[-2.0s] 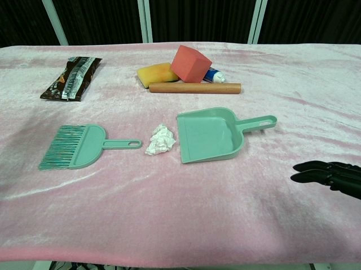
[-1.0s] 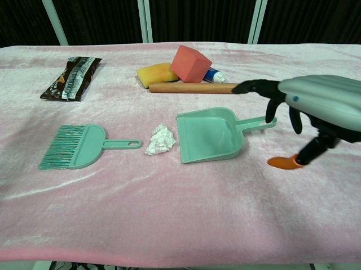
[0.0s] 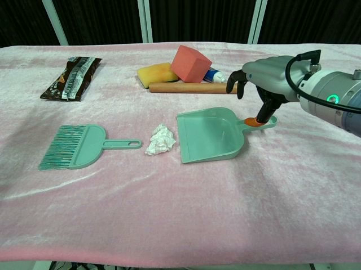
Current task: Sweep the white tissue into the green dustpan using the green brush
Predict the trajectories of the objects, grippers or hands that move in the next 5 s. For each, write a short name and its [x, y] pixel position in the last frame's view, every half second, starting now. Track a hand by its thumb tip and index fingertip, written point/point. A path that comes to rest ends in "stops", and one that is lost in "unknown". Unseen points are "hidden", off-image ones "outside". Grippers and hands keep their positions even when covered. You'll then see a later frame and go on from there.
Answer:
green dustpan: [215, 134] [215, 134] [215, 134] [216, 133] [218, 130] [221, 126] [224, 129] [226, 130] [231, 128] [234, 126] [235, 126]
green brush: [82, 147] [82, 147] [82, 147] [82, 147] [82, 147] [82, 147] [82, 147] [82, 147] [82, 147] [82, 147] [91, 143]
left robot hand: outside outside outside outside outside outside [48, 116]/[59, 90] [95, 134]/[105, 116] [110, 144]/[118, 129] [116, 150]/[121, 138] [122, 144]/[127, 134]
right robot hand: [245, 121]/[228, 92] [252, 128]/[239, 106] [259, 132]/[248, 114] [260, 133]/[252, 118] [263, 129]/[257, 118] [266, 120]/[260, 109] [269, 119]/[263, 109] [270, 118]/[264, 108] [275, 116]/[269, 106] [278, 114]/[272, 104] [280, 113]/[273, 103]

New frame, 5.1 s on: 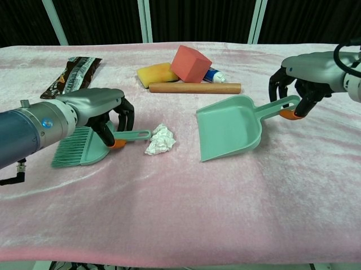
green dustpan: [235, 125] [236, 126] [239, 131] [238, 132] [239, 131] [240, 129] [241, 130] [239, 133] [240, 135] [241, 135] [242, 136]
green brush: [94, 142] [120, 126] [153, 123] [168, 130] [194, 125] [236, 108] [226, 90] [199, 102] [197, 118] [215, 121] [245, 113]
crumpled white tissue: [162, 134] [162, 134] [162, 134] hidden hidden [207, 128] [204, 130] [205, 130] [205, 130] hidden hidden
crumpled white tissue: [160, 145] [160, 145] [160, 145] [162, 143] hidden [207, 140] [201, 146] [196, 152] [197, 153] [209, 152] [230, 151]
left robot hand: [125, 142]/[129, 132] [150, 120]/[153, 107] [182, 111]/[183, 99] [196, 119]/[198, 107] [225, 113]/[226, 101] [270, 94]/[270, 81] [256, 73]/[256, 59] [227, 87]/[227, 74] [226, 104]/[226, 92] [246, 107]/[246, 95] [278, 98]/[277, 86]
right robot hand: [280, 113]/[274, 102] [279, 110]/[273, 100] [283, 116]/[276, 106] [281, 116]/[275, 106] [283, 118]/[276, 107] [285, 116]/[279, 106] [286, 118]/[281, 108] [286, 126]/[280, 116] [286, 130]/[281, 119] [287, 132]/[282, 121] [289, 134]/[283, 122]

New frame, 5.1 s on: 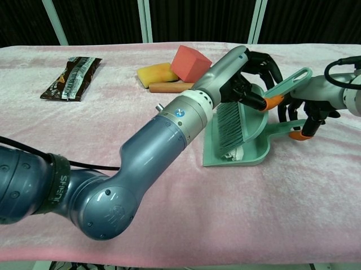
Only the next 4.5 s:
green brush: [249, 113] [242, 93] [232, 63] [195, 43] [158, 35] [102, 69] [51, 114] [46, 142] [50, 149] [51, 150]
left robot hand: [283, 97]/[281, 85] [274, 76]/[273, 63] [264, 43]/[263, 31] [226, 23]/[225, 11] [188, 17]/[186, 4] [132, 59]/[133, 46] [84, 112]/[89, 101] [73, 137]/[80, 123] [73, 136]/[89, 104] outside
right robot hand: [289, 134]/[283, 123] [289, 132]/[284, 121] [293, 132]/[287, 121] [293, 138]/[286, 126] [296, 142]/[279, 117] [303, 139]/[278, 100] [308, 132]/[283, 91] [310, 131]/[285, 90] [316, 132]/[289, 88] outside

